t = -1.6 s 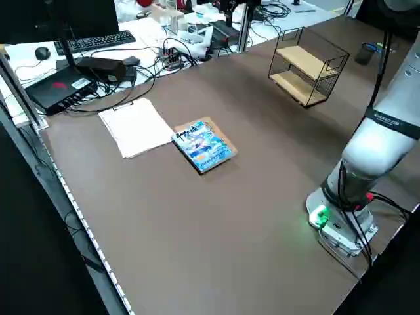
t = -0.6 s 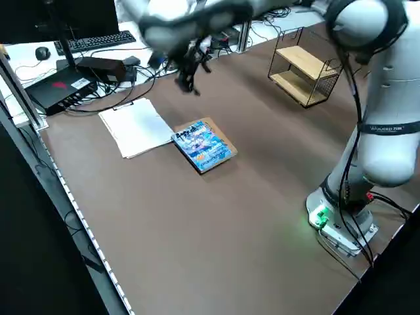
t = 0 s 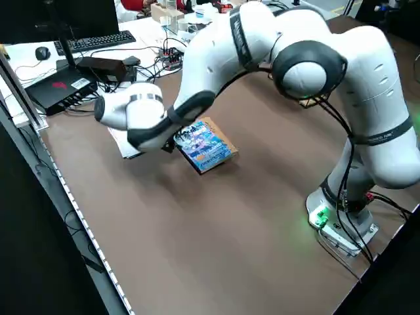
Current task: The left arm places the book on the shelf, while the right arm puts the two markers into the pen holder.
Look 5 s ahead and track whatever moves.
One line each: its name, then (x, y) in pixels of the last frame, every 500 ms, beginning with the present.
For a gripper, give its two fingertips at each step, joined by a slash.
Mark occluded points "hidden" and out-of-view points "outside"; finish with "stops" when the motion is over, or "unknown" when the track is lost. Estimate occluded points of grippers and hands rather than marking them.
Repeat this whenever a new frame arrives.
blue-covered book: (201, 146) (201, 146) (201, 146) (201, 143) (200, 137) (200, 130) (203, 115) (221, 92) (254, 65) hidden hidden
blue marker: hidden hidden hidden (374, 49) hidden hidden hidden (370, 28) (368, 32) hidden hidden
left gripper: (172, 151)/(178, 135) (176, 153)/(180, 139) (180, 155)/(181, 144) (184, 154)/(183, 145) (185, 146)/(184, 138) (187, 138)/(186, 131) (191, 123)/(189, 116) (209, 100)/(207, 93) (242, 73)/(241, 67) (264, 62)/(262, 56) (281, 54)/(280, 49)
right gripper: (381, 31)/(388, 33) (377, 38)/(384, 39) (373, 44)/(379, 44) (370, 46)/(375, 46) (367, 41)/(372, 41) (365, 36)/(369, 36) (365, 26)/(368, 25) (365, 23)/(369, 21) (366, 29)/(370, 27) (364, 27)/(371, 24) (366, 24)/(375, 22)

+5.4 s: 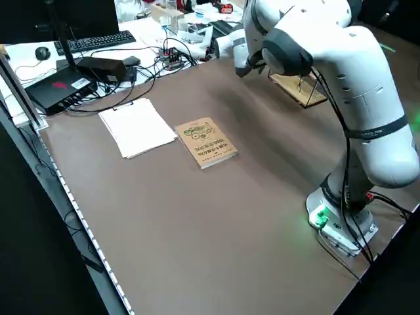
green marker: (387, 47) (387, 47) (387, 47) (387, 47) (384, 44) (382, 40) (379, 36) (375, 33) (371, 30) (368, 30) (367, 38)
left gripper: (291, 51)/(289, 45) (292, 52)/(291, 46) (293, 54)/(292, 48) (294, 63)/(293, 57) (294, 65)/(292, 58) (294, 67)/(292, 57) (290, 68)/(289, 57) (280, 71)/(280, 56) (269, 73)/(270, 56) (258, 70)/(261, 51) (245, 55)/(254, 38)
right gripper: (377, 26)/(384, 28) (380, 31)/(387, 32) (383, 37)/(389, 37) (382, 45)/(387, 46) (379, 43)/(384, 43) (377, 39)/(381, 39) (374, 36)/(378, 36) (372, 33)/(376, 32) (369, 31)/(374, 29) (367, 29)/(373, 26) outside

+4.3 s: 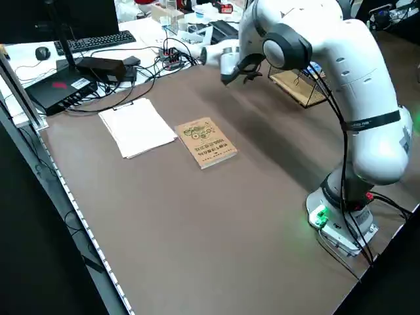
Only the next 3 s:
green marker: (368, 28) (367, 35) (367, 43) (366, 49) stops
left gripper: (262, 75)/(264, 55) (249, 60)/(257, 42) (237, 45)/(249, 30) (227, 32)/(244, 19) (228, 25)/(245, 16) (230, 21)/(248, 14) (235, 26)/(254, 18)

